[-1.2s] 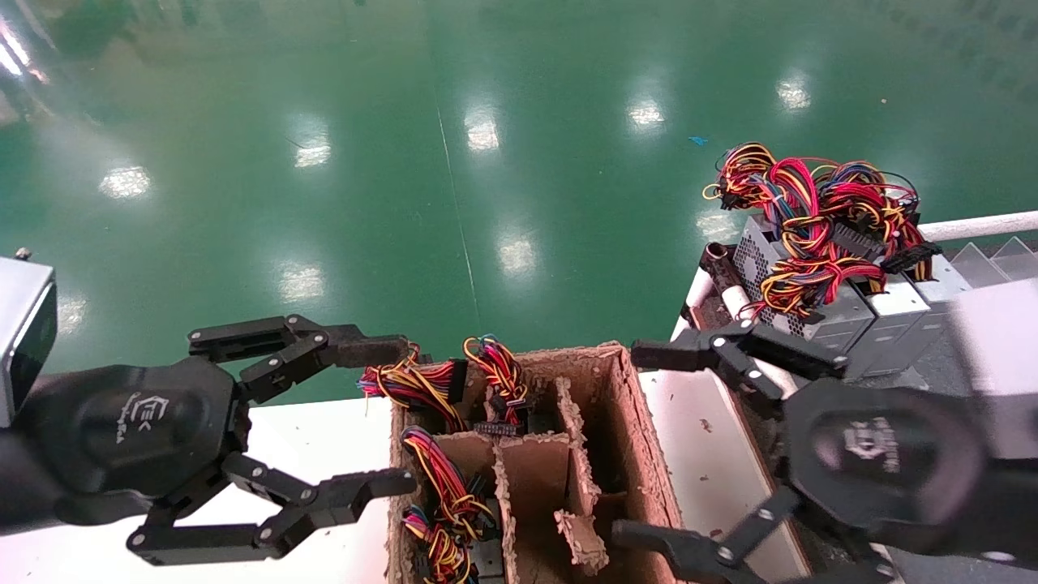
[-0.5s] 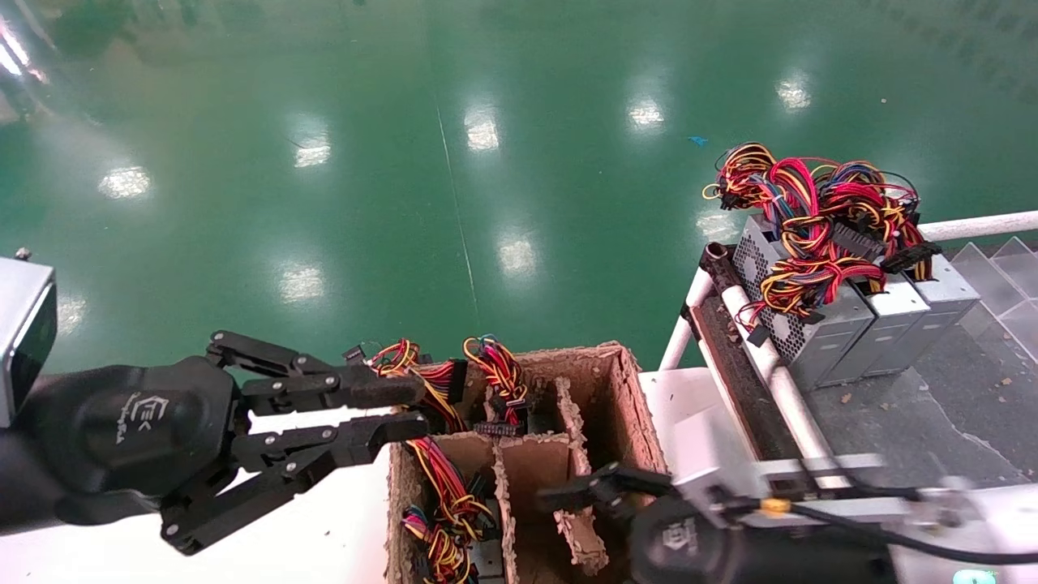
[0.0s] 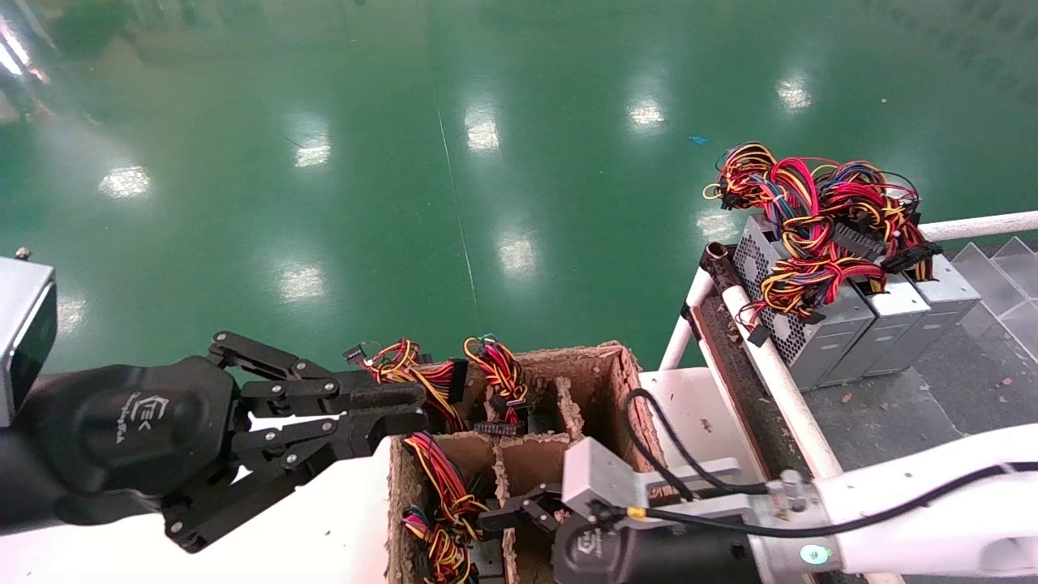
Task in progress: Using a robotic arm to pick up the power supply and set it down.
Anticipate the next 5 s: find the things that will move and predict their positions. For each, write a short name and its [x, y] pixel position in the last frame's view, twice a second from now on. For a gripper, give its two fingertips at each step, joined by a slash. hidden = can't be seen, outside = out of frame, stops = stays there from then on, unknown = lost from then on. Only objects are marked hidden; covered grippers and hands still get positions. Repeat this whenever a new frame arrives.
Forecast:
grey power supply with coloured cables: [448, 558] [448, 558] [448, 558] [451, 554] [470, 532] [547, 419] [698, 412] [850, 405] [935, 390] [920, 376] [893, 372]
robot's left gripper: [426, 417]/[426, 400] [424, 434]/[424, 385] [411, 473]/[411, 355] [394, 502]/[398, 337] stops
robot's right gripper: outside/[482, 550] outside/[443, 548] outside/[430, 555] [422, 566]/[427, 547] [437, 490]/[443, 470] [564, 317]/[570, 297] [824, 236]/[833, 217] [990, 277]/[1002, 260] [998, 289]/[1011, 275] [1005, 277]/[1019, 264] [941, 272]/[953, 260]

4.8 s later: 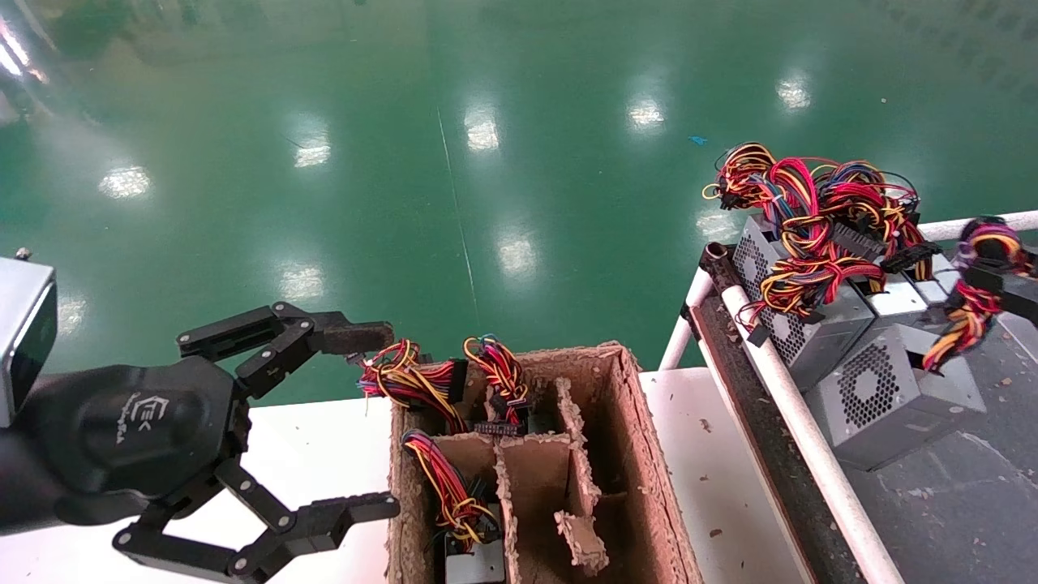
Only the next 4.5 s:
grey power supply with coloured cables: [908, 378] [870, 363] [846, 361] [837, 367] stops
robot's right gripper: [969, 279]/[982, 266] [902, 262]/[914, 250] [872, 272]/[884, 259] [873, 281]/[896, 253] [842, 308]/[877, 250] [780, 349]/[812, 269] [720, 398]/[743, 301] [661, 470]/[676, 347] [622, 542]/[630, 391] unknown

